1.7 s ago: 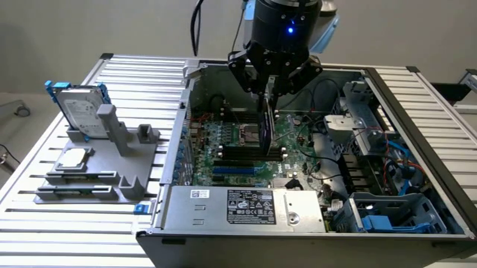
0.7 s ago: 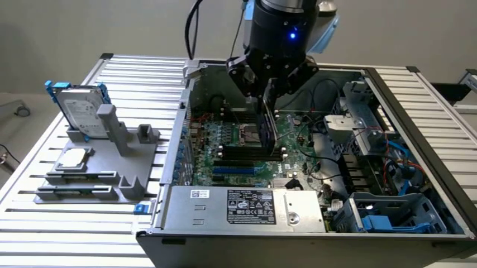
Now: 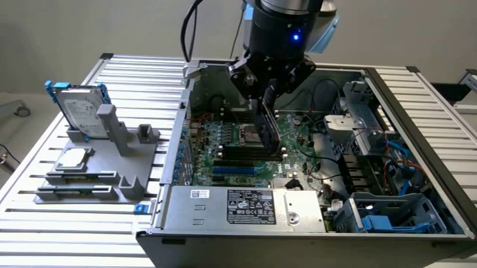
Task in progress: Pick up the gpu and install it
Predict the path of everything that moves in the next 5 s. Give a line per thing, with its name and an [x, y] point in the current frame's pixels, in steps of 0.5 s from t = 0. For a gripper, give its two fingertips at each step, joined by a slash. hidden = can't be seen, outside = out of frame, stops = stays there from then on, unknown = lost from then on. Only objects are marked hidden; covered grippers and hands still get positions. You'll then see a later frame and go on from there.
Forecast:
graphics card with black cooler: [263, 121] [262, 121] [260, 121] [259, 121] [257, 122] [255, 122] [253, 123] [252, 124] [252, 125] stops
gripper: [265, 109]/[256, 110] [264, 109]/[255, 111] [263, 109]/[255, 112] [262, 110]/[254, 113] [261, 111]/[254, 115] [260, 113]/[253, 117] [259, 114]/[253, 119] [258, 116]/[253, 121] [257, 117]/[253, 123] [257, 119]/[253, 125] [256, 121]/[253, 127]

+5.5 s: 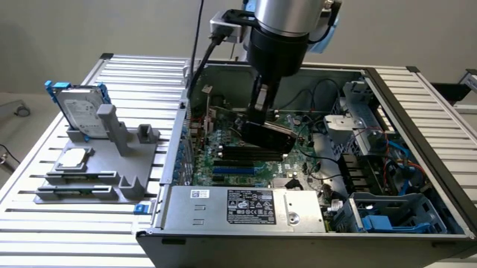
graphics card with black cooler: [251, 130] [251, 132] [251, 133] [251, 135] [249, 137] [247, 140] [246, 142] [243, 144] [241, 146] [239, 148] [238, 150]
gripper: [255, 123]/[253, 129] [255, 124]/[254, 131] [255, 126]/[255, 132] [256, 127]/[255, 134] [256, 129]/[256, 136] [255, 131]/[256, 138] [250, 133]/[250, 140] [247, 135]/[247, 142] [244, 138]/[244, 145] [243, 140]/[243, 147] [242, 143]/[242, 150]

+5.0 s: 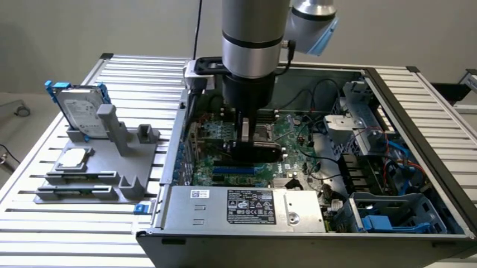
graphics card with black cooler: [238, 150] [238, 152] [236, 154] [236, 154] [235, 154] [234, 155] stops
gripper: [242, 143]/[242, 150] [241, 146]/[241, 153] [241, 148]/[241, 155] [240, 148]/[240, 155] [240, 148]/[240, 155] [239, 149]/[239, 156] [239, 150]/[239, 157] stops

